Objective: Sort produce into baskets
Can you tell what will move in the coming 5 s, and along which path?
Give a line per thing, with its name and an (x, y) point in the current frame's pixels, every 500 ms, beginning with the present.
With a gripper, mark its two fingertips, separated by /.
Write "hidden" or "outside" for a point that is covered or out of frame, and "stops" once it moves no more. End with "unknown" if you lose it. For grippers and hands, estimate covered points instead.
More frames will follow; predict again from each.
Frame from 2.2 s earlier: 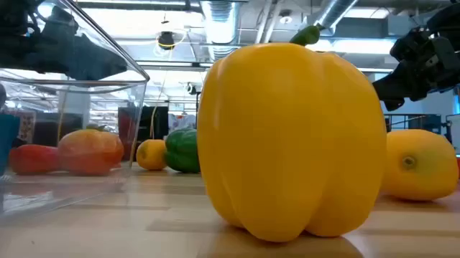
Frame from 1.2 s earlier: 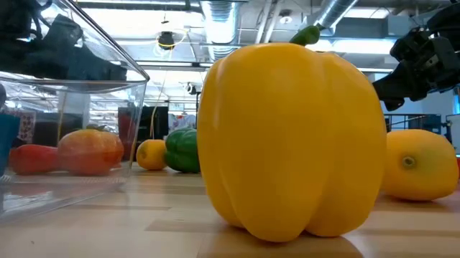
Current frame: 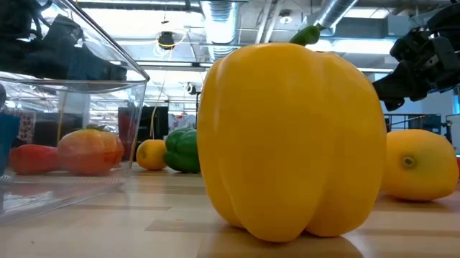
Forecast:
small yellow-orange lemon: (152, 155) (152, 155) (152, 155) (152, 155) (152, 155) (152, 155) (154, 153) (158, 153) (176, 121) (203, 100) hidden
robot's left gripper: (126, 80)/(126, 74) (126, 79)/(127, 65) (139, 76)/(143, 59) (152, 89)/(165, 76) (148, 131)/(164, 122) (141, 150)/(157, 146) (145, 161)/(156, 160) (146, 160)/(154, 160) (166, 118)/(172, 118) (193, 108)/(199, 106) (203, 132)/(209, 133)
robot's right gripper: (358, 96)/(357, 98) (358, 95)/(356, 96) (356, 88)/(354, 90) stops

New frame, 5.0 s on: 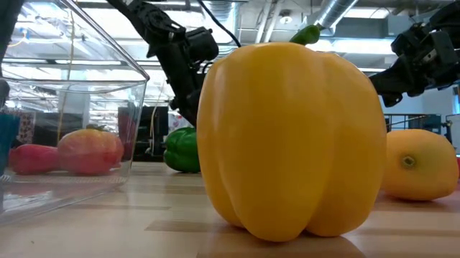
robot's left gripper: (203, 132)/(209, 133) (200, 133)/(208, 133) (200, 132)/(209, 133) (200, 130)/(209, 131) (200, 130)/(209, 131) (201, 106)/(209, 105) (196, 90)/(205, 86) (175, 86)/(182, 81) (161, 94)/(167, 89) (162, 93)/(168, 88) (164, 92)/(168, 86)
robot's right gripper: (356, 87)/(354, 89) (356, 87)/(354, 89) (356, 87)/(354, 89) (358, 81)/(352, 94) (359, 80)/(352, 95) (364, 23)/(353, 44) (337, 9)/(326, 29) (285, 26)/(280, 42) (236, 48)/(236, 60) (223, 56)/(225, 68) (230, 63)/(232, 77)

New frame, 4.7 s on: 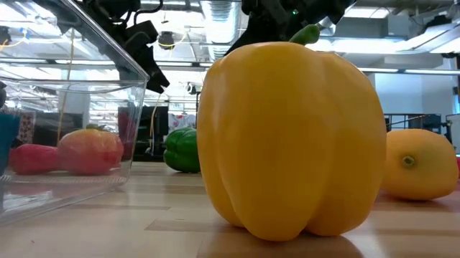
robot's right gripper: (225, 59)/(227, 70) (231, 65)/(233, 79) (236, 74)/(236, 87) (232, 129)/(236, 135) (244, 139)/(247, 145) (248, 141)/(250, 147) (248, 109)/(250, 118) (269, 61)/(275, 73) (305, 98)/(316, 100) (313, 134)/(326, 133) (314, 141)/(327, 139)

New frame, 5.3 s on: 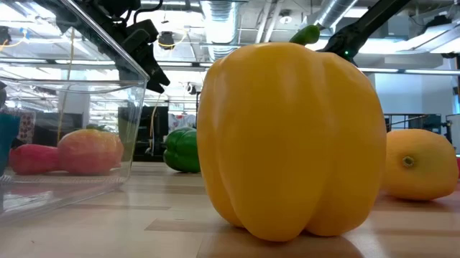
robot's left gripper: (163, 92)/(168, 85) (163, 92)/(168, 85) (163, 92)/(169, 85) (165, 90)/(163, 74) (163, 89)/(162, 71) (163, 89)/(158, 66) (154, 95)/(146, 67) (133, 108)/(131, 78) (116, 116)/(104, 93) (109, 120)/(87, 106) (100, 149)/(73, 144)
robot's right gripper: (313, 141)/(328, 139) (314, 141)/(330, 139) (306, 105)/(321, 106) (300, 74)/(312, 79) (294, 77)/(304, 83) (293, 82)/(303, 87) stops

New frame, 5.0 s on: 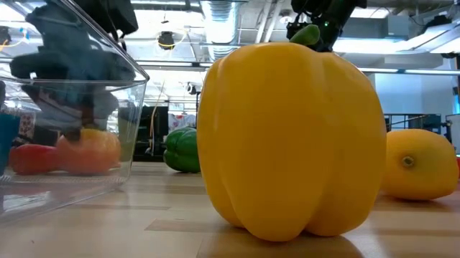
red-orange tomato: (88, 151) (100, 122) (113, 93) (70, 43) (30, 14) (9, 56) (14, 70) (27, 139) (18, 141) stops
robot's left gripper: (100, 149)/(73, 144) (100, 156)/(78, 153) (123, 107)/(105, 91) (101, 32)/outside (38, 31)/outside (19, 89)/outside (24, 91)/outside (13, 89)/outside outside outside (166, 27)/outside
robot's right gripper: (291, 81)/(301, 86) (291, 80)/(300, 86) (291, 80)/(300, 86) (291, 80)/(300, 86) (291, 80)/(300, 86) (291, 80)/(300, 86) (291, 80)/(300, 86) (291, 80)/(300, 86) (296, 82)/(304, 87) (297, 75)/(300, 83) (327, 73)/(334, 85)

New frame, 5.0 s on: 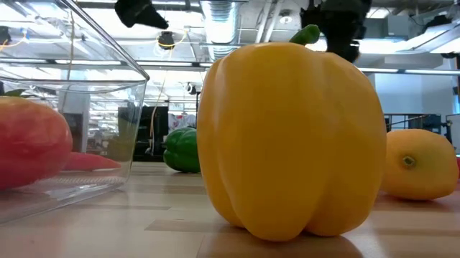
dark red apple: hidden hidden hidden hidden hidden hidden hidden (243, 1) (199, 1) (127, 4) (85, 34)
robot's left gripper: (166, 27)/outside (165, 36)/(156, 4) (165, 36)/(156, 4) (165, 36)/(156, 4) (165, 37)/(157, 3) (165, 36)/(156, 3) (168, 36)/(155, 7) (177, 47)/(170, 30) (182, 51)/(180, 37) (186, 49)/(183, 33) (186, 49)/(182, 32)
robot's right gripper: (327, 73)/(334, 85) (362, 97)/(361, 103) (372, 125)/(369, 128) (373, 137)/(370, 141) (387, 152)/(383, 154) (383, 156)/(382, 158) (321, 103)/(326, 118) outside/(247, 32) outside outside/(125, 16) outside/(102, 72)

